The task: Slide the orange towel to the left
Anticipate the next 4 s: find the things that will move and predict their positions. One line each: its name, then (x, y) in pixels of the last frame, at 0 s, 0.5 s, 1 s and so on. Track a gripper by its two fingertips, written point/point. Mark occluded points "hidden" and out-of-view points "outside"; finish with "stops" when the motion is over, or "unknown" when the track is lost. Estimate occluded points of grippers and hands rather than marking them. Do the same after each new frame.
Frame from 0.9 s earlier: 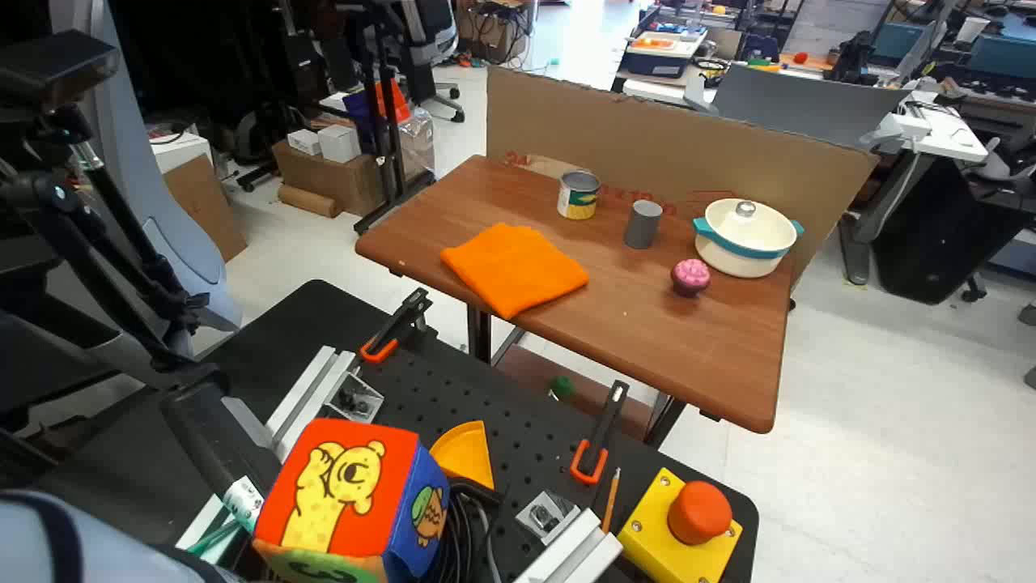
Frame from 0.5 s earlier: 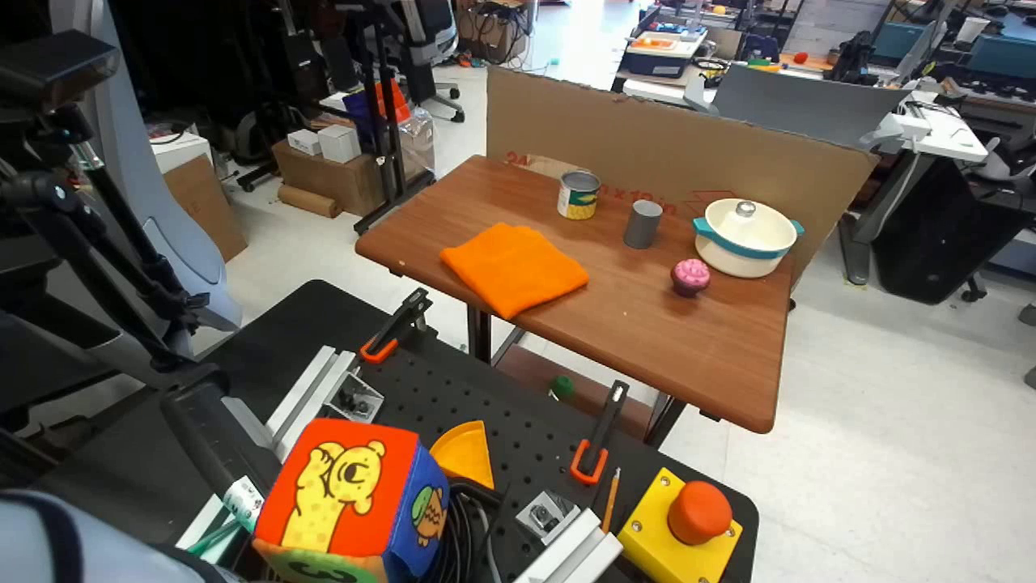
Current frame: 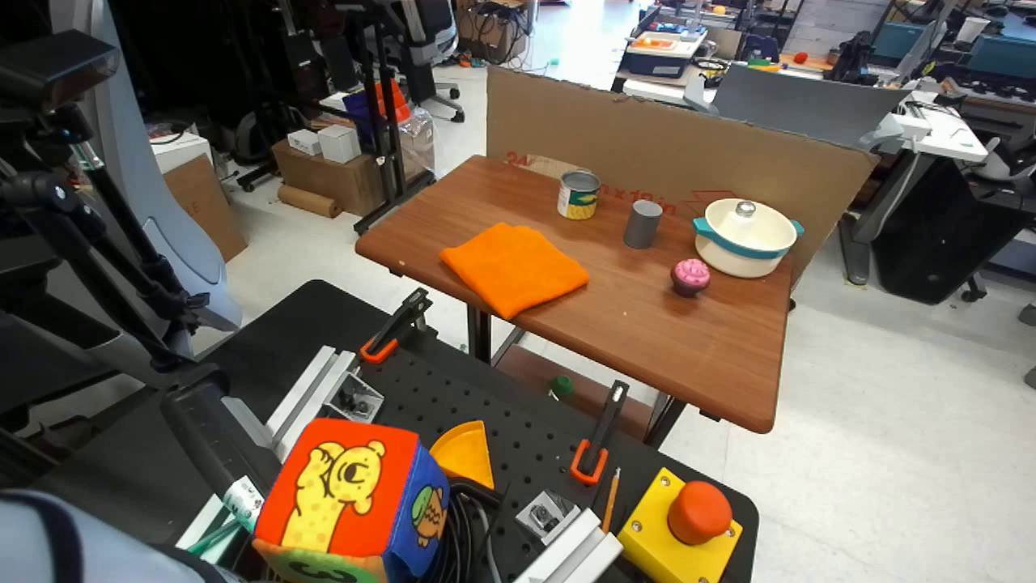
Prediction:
orange towel: (513, 269) (513, 269) (513, 269) (513, 269) (513, 269) (511, 268) (479, 253) (447, 237) (438, 231)
robot gripper: outside (371, 89)/(447, 97) (438, 134)/(514, 140) (506, 181)/(581, 186) (515, 227)/(585, 230) (522, 268)/(587, 270) (490, 254)/(550, 263) (459, 241)/(512, 256) (449, 234)/(503, 249)

